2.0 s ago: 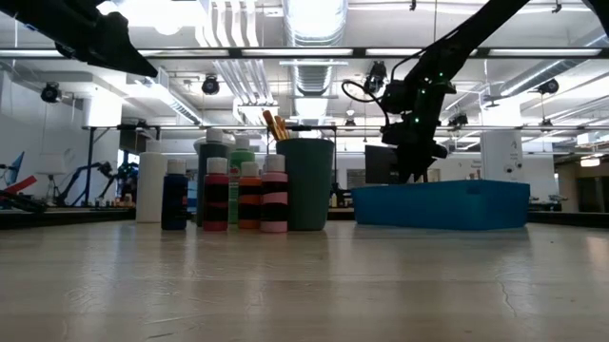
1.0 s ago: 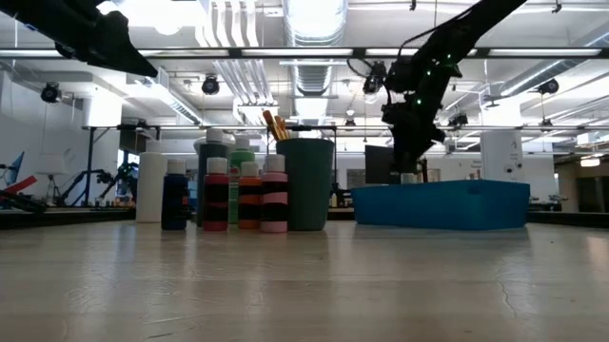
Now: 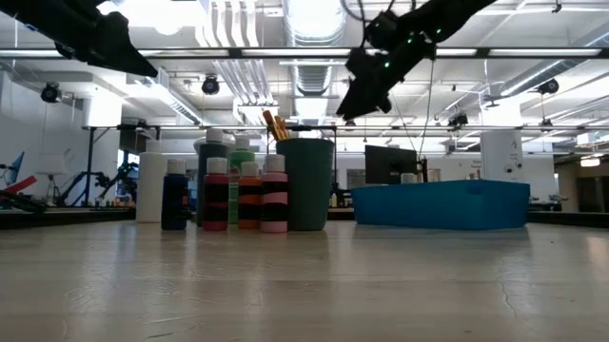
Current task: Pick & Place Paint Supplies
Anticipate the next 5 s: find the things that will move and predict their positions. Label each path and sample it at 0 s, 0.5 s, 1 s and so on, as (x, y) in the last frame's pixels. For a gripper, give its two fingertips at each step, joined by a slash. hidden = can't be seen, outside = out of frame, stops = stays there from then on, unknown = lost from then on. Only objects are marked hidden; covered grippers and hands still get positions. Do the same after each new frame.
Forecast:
robot's right gripper: (336, 113)/(341, 118) (311, 145)/(316, 148) (297, 160)/(303, 163) (299, 169)/(306, 171) (301, 176)/(307, 178) (297, 176)/(302, 178) (295, 182)/(299, 184) (295, 180)/(298, 181) stops

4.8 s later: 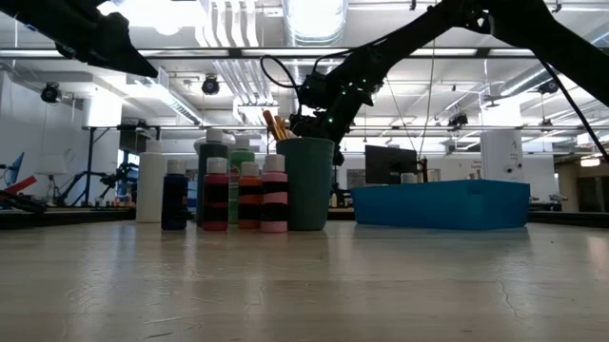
red paint bottle with black stripes: hidden hidden (353, 130) (369, 142) (392, 163) (407, 180) (422, 187) (430, 192) (428, 193) (428, 197) (427, 199)
robot's right gripper: (298, 180)/(302, 182) (301, 160)/(305, 162) (328, 112)/(330, 116) (365, 126)/(368, 129) (382, 153)/(387, 154) (408, 161)/(413, 162) (420, 170)/(426, 171) (421, 175)/(427, 176) (419, 176)/(425, 178) (419, 184)/(424, 185) (419, 183)/(424, 184)

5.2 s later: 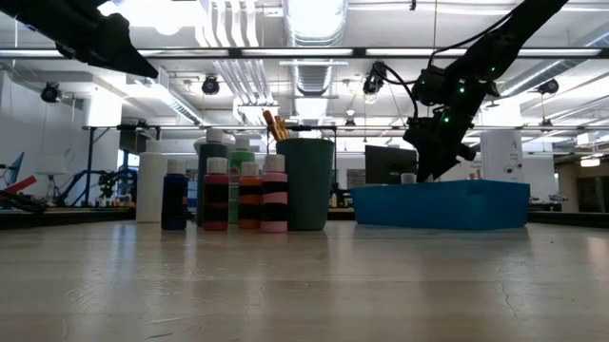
robot's right gripper: (418, 183)/(425, 184) (417, 183)/(425, 184) (413, 177)/(424, 178) (404, 130)/(413, 134) (400, 74)/(404, 78) (395, 66)/(396, 68) (369, 64)/(367, 66) (341, 100)/(334, 104) (327, 122)/(317, 125) (326, 158)/(317, 159) (319, 155)/(319, 155)

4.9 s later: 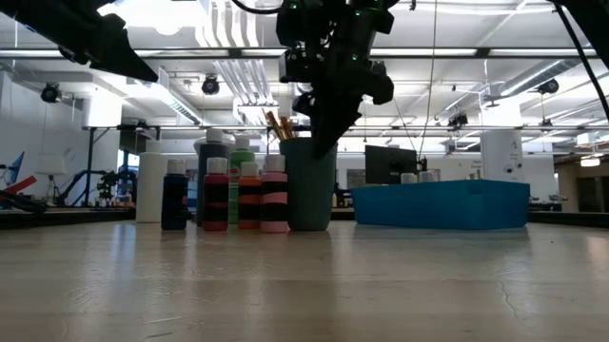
green cup with paintbrushes: (308, 182) (322, 182) (324, 184) (321, 180) (314, 169) (316, 175) (318, 181) (317, 185) stops
robot's right gripper: (317, 157)/(316, 157) (331, 161)/(331, 161) (328, 163)/(327, 163) (328, 166)/(328, 166) (317, 142)/(317, 142) (317, 149)/(317, 149) (320, 164)/(320, 164) (318, 169)/(318, 169) (320, 174)/(320, 174) stops

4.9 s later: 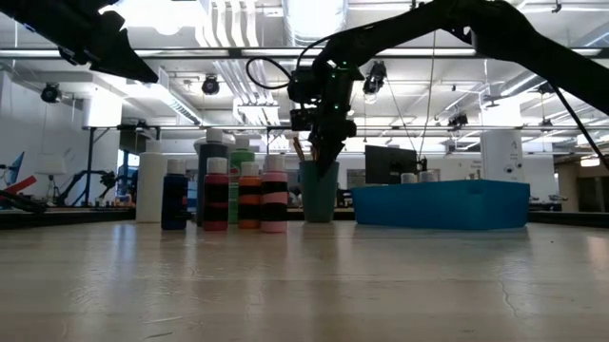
dark blue paint bottle: (175, 197) (175, 197) (175, 197) (175, 197) (175, 197) (175, 197) (175, 197) (175, 197) (177, 197) (170, 211) (169, 215)
robot's left gripper: (150, 79)/(157, 79) (150, 79)/(157, 79) (150, 79)/(157, 79) (150, 79)/(157, 79) (150, 80)/(157, 80) (150, 86)/(154, 87) (145, 100)/(145, 98) (152, 133)/(151, 133) (167, 152)/(169, 151) (153, 157)/(155, 155) (158, 150)/(160, 149)
robot's right gripper: (320, 175)/(320, 175) (321, 175)/(319, 175) (322, 174)/(320, 174) (320, 160)/(318, 160) (319, 139)/(318, 140) (348, 79)/(348, 81) (404, 56)/(404, 56) (399, 59)/(399, 59) (398, 69)/(398, 69) (401, 74)/(401, 74) (398, 74)/(398, 74)

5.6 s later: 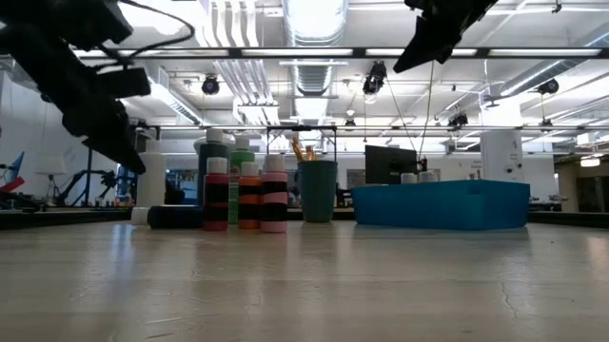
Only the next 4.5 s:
dark blue paint bottle: (169, 217) (169, 217) (169, 217) (169, 217) (169, 217) (167, 211) (162, 198) (156, 177) (157, 126) (177, 115)
robot's left gripper: (141, 170)/(142, 173) (154, 184)/(153, 192) (164, 197)/(162, 205) (152, 221)/(147, 229) (158, 216)/(154, 225) (164, 219)/(164, 226) (157, 221)/(157, 225) (145, 182)/(146, 184) (143, 128)/(142, 123) (180, 121)/(168, 121)
robot's right gripper: (394, 71)/(394, 71) (392, 69)/(392, 69) (393, 70)/(393, 70) (393, 70)/(393, 70) (393, 70)/(393, 70) (394, 71)/(394, 71) (395, 73)/(395, 73) (397, 78)/(397, 78) (368, 88)/(368, 89) (348, 85)/(343, 95)

